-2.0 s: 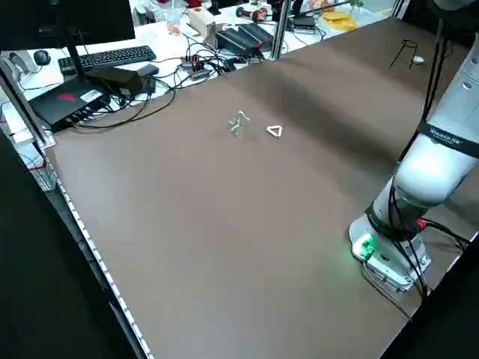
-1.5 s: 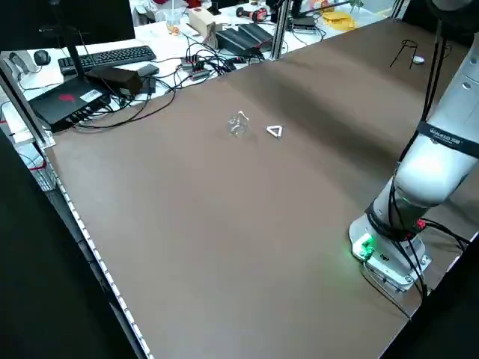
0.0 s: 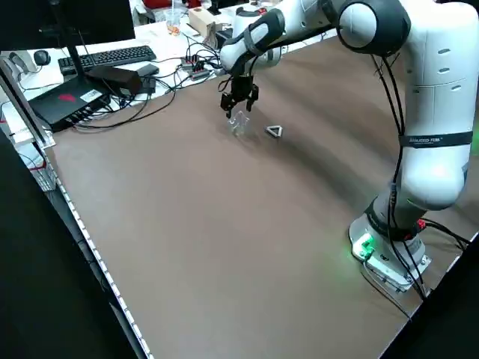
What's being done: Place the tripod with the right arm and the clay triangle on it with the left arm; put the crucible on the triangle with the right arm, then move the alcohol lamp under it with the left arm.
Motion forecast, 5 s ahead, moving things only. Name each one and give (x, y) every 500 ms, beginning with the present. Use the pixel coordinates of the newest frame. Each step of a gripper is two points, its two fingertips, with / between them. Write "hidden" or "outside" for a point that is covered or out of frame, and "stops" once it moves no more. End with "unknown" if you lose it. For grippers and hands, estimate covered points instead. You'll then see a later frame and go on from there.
black metal tripod: (405, 53) (405, 53) (405, 53) (405, 53) hidden hidden hidden hidden hidden hidden (366, 55)
left gripper: (228, 117)/(249, 111) (230, 118)/(247, 112) (231, 118)/(246, 113) (234, 119)/(248, 115) (245, 122)/(258, 117) (256, 125)/(269, 119) (265, 127)/(276, 122) (266, 129)/(277, 125) (267, 131)/(275, 128) (268, 133)/(274, 130) (268, 133)/(272, 131)
right gripper: (410, 32)/(423, 36) (410, 36)/(421, 40) (409, 40)/(420, 43) (409, 43)/(418, 46) (410, 43)/(417, 46) (411, 44)/(416, 46) (411, 42)/(415, 44) (406, 38)/(410, 39) (395, 39)/(399, 41) (384, 41)/(388, 42) (373, 44)/(377, 46)

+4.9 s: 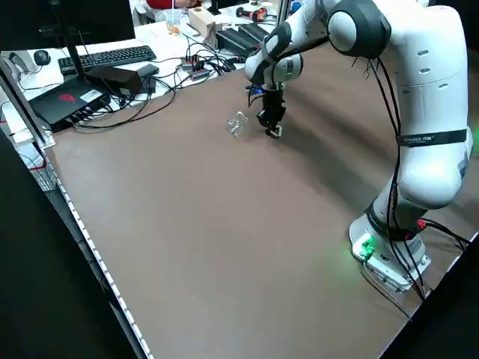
black metal tripod: (369, 52) (360, 61) (350, 70) (348, 73) (347, 76) (345, 79) stops
white clay triangle: (275, 131) (271, 128) (266, 125) (269, 109) (271, 92) (276, 77) (292, 68) (308, 60) (326, 58) (344, 56) (355, 58)
left gripper: (269, 135)/(273, 132) (265, 129)/(269, 127) (261, 123)/(265, 121) (264, 107)/(268, 104) (268, 90)/(271, 87) (273, 74)/(277, 72) (289, 65)/(292, 63) (304, 57)/(308, 56) (322, 56)/(326, 55) (340, 55)/(344, 54) (351, 57)/(355, 56)
right gripper: (376, 42)/(379, 43) (367, 51)/(370, 52) (358, 60)/(362, 61) (356, 63)/(360, 65) (355, 66)/(358, 68) (353, 69)/(357, 71) (352, 70)/(358, 72) (355, 68)/(362, 71) (372, 58)/(381, 61) (390, 47)/(400, 51) (402, 42)/(414, 46)

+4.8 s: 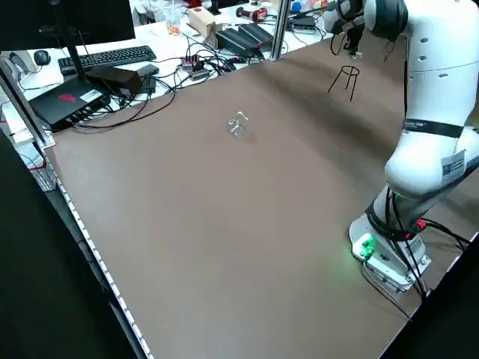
white clay triangle: (355, 55) (354, 61) (354, 67) (354, 71) (354, 71) (354, 71) (354, 71) (353, 71) hidden hidden hidden
left gripper: (351, 55)/(355, 53) (350, 61)/(354, 59) (350, 67)/(354, 65) (349, 71)/(353, 69) (348, 72)/(354, 68) (332, 72)/(341, 66) (300, 71)/(314, 61) (269, 71)/(287, 58) (246, 87)/(267, 77) (223, 103)/(247, 95) (207, 112)/(232, 106)
right gripper: (400, 41)/(412, 45) (405, 44)/(417, 48) (410, 47)/(422, 50) (413, 50)/(425, 54) (413, 53)/(425, 57) (413, 56)/(424, 60) (413, 57)/(423, 60) (414, 58)/(423, 61) (413, 55)/(422, 58) (413, 51)/(421, 54) (408, 47)/(416, 50)

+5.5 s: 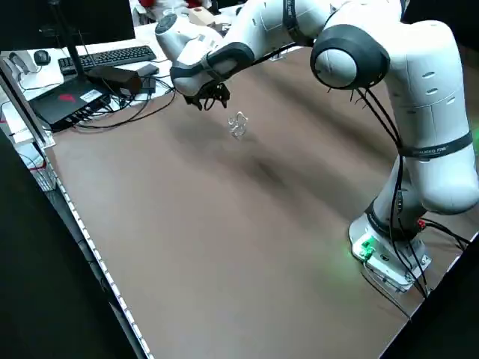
left gripper: (201, 110)/(225, 107) (203, 109)/(227, 108) (205, 109)/(228, 109) (212, 113)/(235, 116) (220, 117)/(242, 123) (224, 119)/(246, 127) (228, 121)/(248, 129) (232, 122)/(247, 129) (255, 110)/(269, 116) (284, 95)/(297, 101) (311, 82)/(323, 87)
right gripper: (397, 43)/(405, 46) (381, 47)/(389, 50) (365, 52)/(373, 55) (360, 57)/(368, 60) (357, 60)/(365, 63) (357, 53)/(366, 57) (357, 49)/(367, 53) outside outside outside outside

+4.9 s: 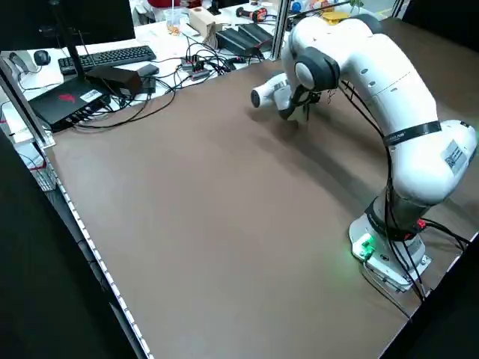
left gripper: (308, 82)/(321, 87) (326, 82)/(339, 87) (330, 82)/(343, 87) (334, 82)/(347, 87) (337, 82)/(350, 87) stops

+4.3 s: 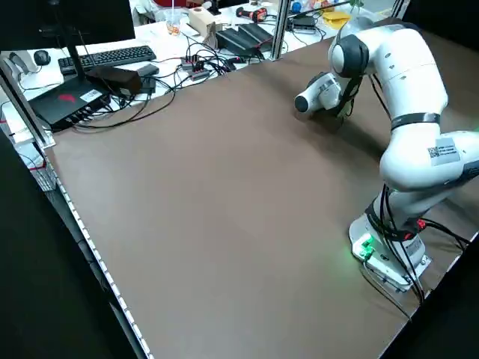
left gripper: (340, 84)/(352, 89) (339, 84)/(352, 89) (338, 84)/(351, 89) (337, 84)/(350, 89) (333, 82)/(350, 89) (329, 81)/(350, 90) (326, 80)/(347, 89) (322, 80)/(343, 88) stops

